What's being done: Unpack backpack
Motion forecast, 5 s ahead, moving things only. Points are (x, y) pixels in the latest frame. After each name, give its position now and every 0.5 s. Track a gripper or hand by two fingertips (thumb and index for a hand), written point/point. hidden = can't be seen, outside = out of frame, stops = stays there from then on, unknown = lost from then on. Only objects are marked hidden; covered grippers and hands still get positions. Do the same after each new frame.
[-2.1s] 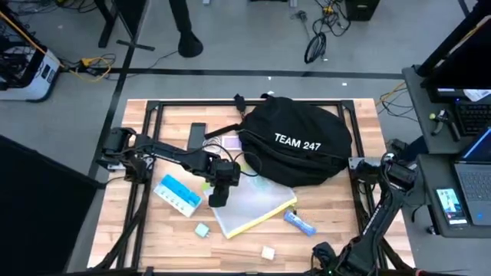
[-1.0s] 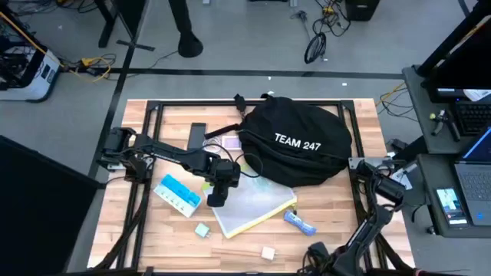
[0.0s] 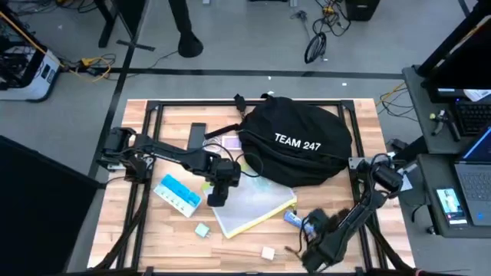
mesh pouch with yellow zipper and green edge: (248, 195) (248, 195) (248, 195) (246, 192) (243, 183) (244, 183) (245, 182) (245, 181) (247, 178) stops
left gripper: (235, 179)/(235, 172) (239, 177)/(239, 171) (239, 175)/(239, 169) (239, 174)/(239, 168) (239, 175)/(239, 169) (236, 192)/(238, 186) (236, 205)/(239, 199) (236, 206)/(238, 200) (237, 201)/(239, 194) (238, 196)/(241, 189) (242, 196)/(244, 190)
right gripper: (306, 246)/(305, 239) (302, 216)/(301, 209) (285, 220)/(284, 214) (265, 221)/(263, 216) (256, 209)/(255, 204) (265, 205)/(263, 200) (274, 207)/(272, 199) (280, 213)/(278, 202) (280, 214)/(278, 203) (281, 215)/(278, 204) (274, 218)/(271, 205)

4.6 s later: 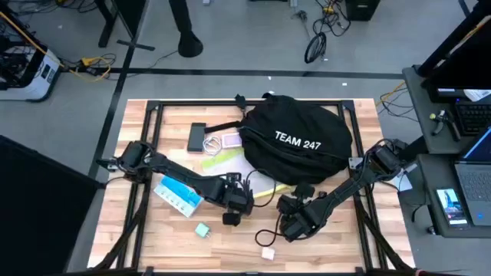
mesh pouch with yellow zipper and green edge: (249, 175) (248, 179) (247, 182) (247, 184) (248, 184) (248, 185) (250, 185) (249, 184) (247, 182) stops
left gripper: (239, 195)/(241, 188) (243, 196)/(245, 190) (247, 197)/(249, 192) (250, 197)/(252, 193) (252, 196)/(254, 191) (252, 187)/(251, 184) (248, 168)/(239, 167) (247, 162)/(235, 162) (247, 164)/(236, 164) (249, 165)/(238, 165) (250, 166)/(239, 166)
right gripper: (281, 215)/(278, 204) (272, 218)/(269, 205) (264, 221)/(260, 206) (257, 224)/(253, 208) (253, 225)/(249, 210) (254, 223)/(252, 210) (257, 222)/(255, 212) (260, 214)/(259, 207) (262, 205)/(261, 200) stops

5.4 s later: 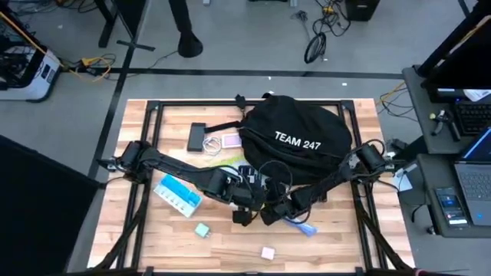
mesh pouch with yellow zipper and green edge: (242, 181) (231, 183) (223, 186) (223, 191) (221, 194) (219, 198) (222, 205) (223, 206) (223, 207) stops
left gripper: (251, 167)/(241, 167) (247, 168)/(238, 168) (244, 170)/(234, 168) (239, 170)/(227, 167) (240, 168)/(227, 166) (236, 157)/(223, 156) (233, 162)/(224, 161) (232, 168)/(225, 166) (231, 175)/(226, 172) (229, 182)/(227, 177) (229, 182)/(227, 177)
right gripper: (259, 204)/(257, 199) (256, 195)/(254, 191) (253, 189)/(252, 185) (251, 192)/(249, 187) (248, 196)/(246, 192) (242, 202)/(241, 198) (245, 202)/(244, 197) (241, 199)/(241, 194) (238, 197)/(237, 192) (234, 194)/(234, 189) (241, 196)/(241, 191)

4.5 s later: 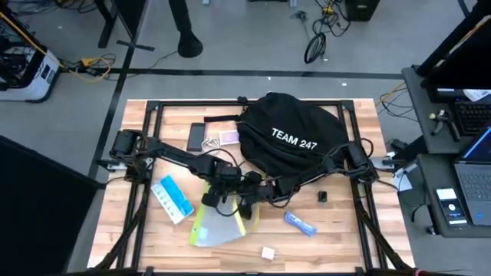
left gripper: (229, 182)/(227, 177) (229, 182)/(227, 177) (227, 182)/(226, 177) (224, 182)/(223, 177) (223, 182)/(223, 178) (221, 184)/(220, 178) (218, 184)/(218, 172) (209, 190)/(210, 174) (197, 196)/(199, 179) (190, 199)/(192, 186) (202, 196)/(203, 190)
right gripper: (234, 194)/(234, 189) (241, 196)/(241, 191) (244, 196)/(244, 191) (231, 190)/(231, 186) (231, 190)/(231, 185) (235, 190)/(235, 185) (238, 191)/(238, 187) (234, 191)/(234, 186) (229, 190)/(229, 186) (229, 191)/(229, 186) (233, 189)/(233, 184)

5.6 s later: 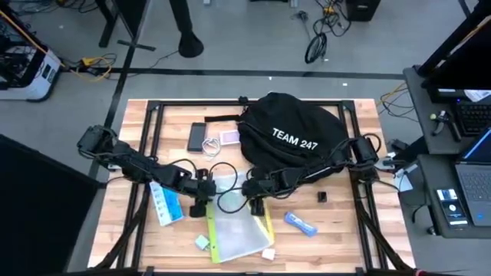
left gripper: (209, 195)/(209, 192) (209, 195)/(209, 192) (209, 195)/(209, 192) (209, 195)/(209, 192) (219, 190)/(220, 185) (230, 184)/(230, 177) (239, 177)/(238, 170) (242, 168)/(239, 159) stops
right gripper: (242, 192)/(242, 187) (231, 191)/(231, 186) (227, 190)/(227, 186) (245, 197)/(245, 191) (258, 199)/(257, 190) (270, 200)/(269, 189) (281, 197)/(279, 184) (285, 175)/(283, 161) (281, 170)/(278, 156) (286, 168)/(284, 154) (289, 166)/(288, 153)

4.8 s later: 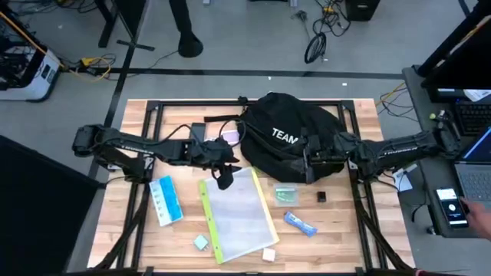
left gripper: (242, 168)/(240, 160) (242, 168)/(240, 160) (242, 168)/(240, 160) (242, 168)/(240, 160) (242, 168)/(241, 160) (244, 167)/(243, 159) (245, 162)/(243, 153) (244, 187)/(243, 179) (252, 184)/(254, 174) (259, 180)/(264, 169) (265, 184)/(269, 175)
right gripper: (289, 166)/(288, 153) (289, 166)/(288, 153) (289, 166)/(288, 153) (289, 166)/(288, 153) (289, 166)/(288, 153) (289, 166)/(288, 153) (282, 163)/(280, 150) (279, 176)/(278, 163) (284, 177)/(283, 165) (288, 179)/(288, 166) (291, 184)/(291, 171)
human hand: (467, 217)/(460, 198) (483, 217)/(487, 200) outside outside outside outside outside outside outside outside outside

